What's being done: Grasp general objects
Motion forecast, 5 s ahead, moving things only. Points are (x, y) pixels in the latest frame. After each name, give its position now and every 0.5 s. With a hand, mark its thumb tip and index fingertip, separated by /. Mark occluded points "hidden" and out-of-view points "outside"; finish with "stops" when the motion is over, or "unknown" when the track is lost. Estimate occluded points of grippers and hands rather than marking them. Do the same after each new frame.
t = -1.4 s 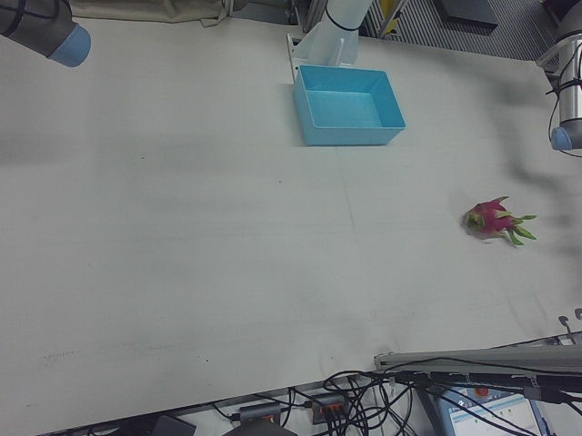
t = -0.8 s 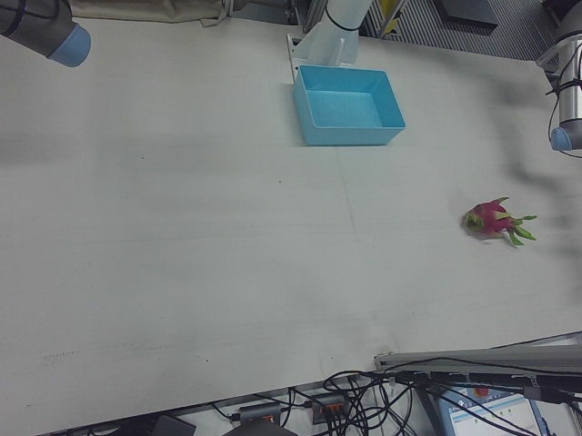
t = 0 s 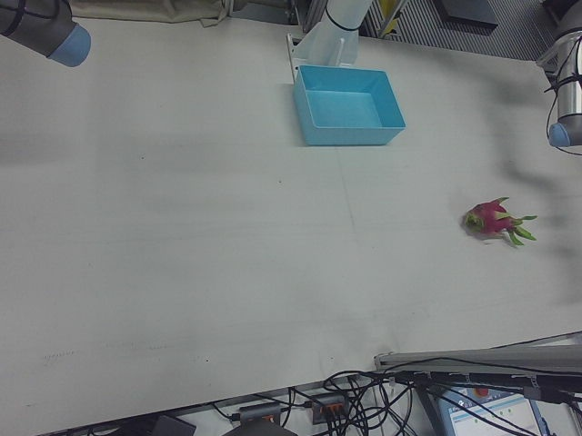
white robot hand: outside outside outside (545, 180)/(579, 227) (521, 181)/(558, 228) (497, 184)/(527, 232) (476, 188)/(497, 236) (473, 192)/(493, 238) (474, 200)/(491, 240) (471, 197)/(482, 237) (471, 193)/(484, 229)

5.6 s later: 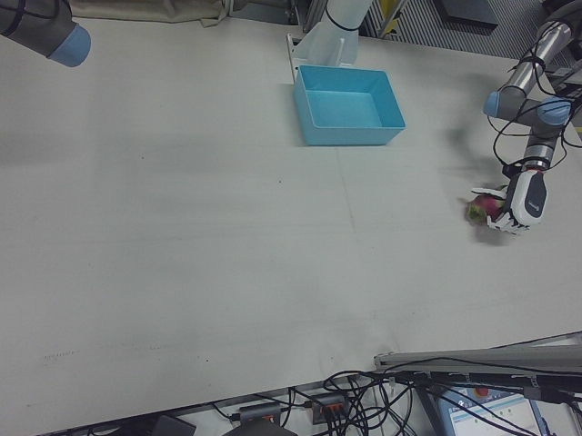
dragon fruit: (494, 210) (494, 210) (495, 209) (496, 209) (498, 208) (500, 207) (501, 204) (500, 201) stops
white robot hand: (472, 190)/(488, 218) (470, 184)/(481, 216) (468, 179)/(474, 213) (466, 174)/(467, 211) (471, 177)/(477, 221) (477, 181)/(488, 232) (481, 182)/(495, 236) (483, 180)/(498, 234) (486, 178)/(500, 232) (486, 178)/(498, 231) (484, 178)/(494, 228)

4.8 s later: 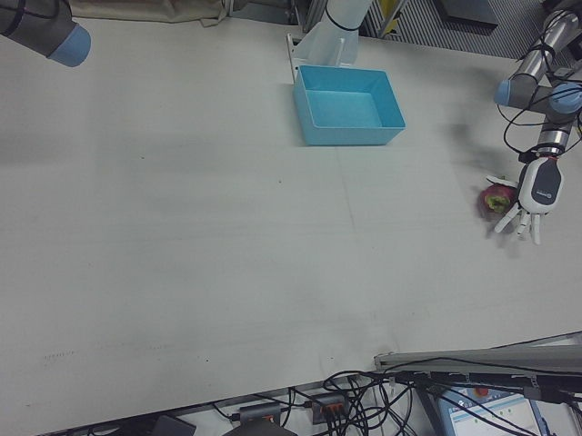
dragon fruit: (498, 200) (494, 199) (491, 199) (487, 198) (508, 199) (506, 193) (482, 181) (459, 169) (441, 155) (430, 139) (420, 123)
white robot hand: (486, 178)/(497, 231) (482, 179)/(491, 225) (478, 180)/(485, 219) (473, 181)/(479, 214) (498, 177)/(498, 215) (500, 169)/(494, 209) (481, 157)/(468, 195) (462, 146)/(442, 181) (448, 130)/(423, 165) (439, 111)/(411, 147) (430, 92)/(400, 130)

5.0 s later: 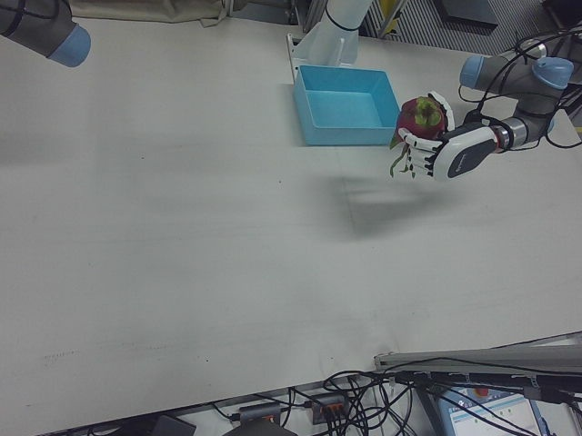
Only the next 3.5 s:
dragon fruit: (420, 124) (410, 110) (399, 97) (390, 85) (392, 85) (378, 95) (365, 104) (365, 104)
white robot hand: (430, 93)/(400, 131) (421, 80)/(391, 115) (412, 68)/(381, 100) (407, 57)/(373, 88) (419, 58)/(372, 91) (433, 64)/(383, 108) (467, 85)/(423, 145) (521, 121)/(491, 195)

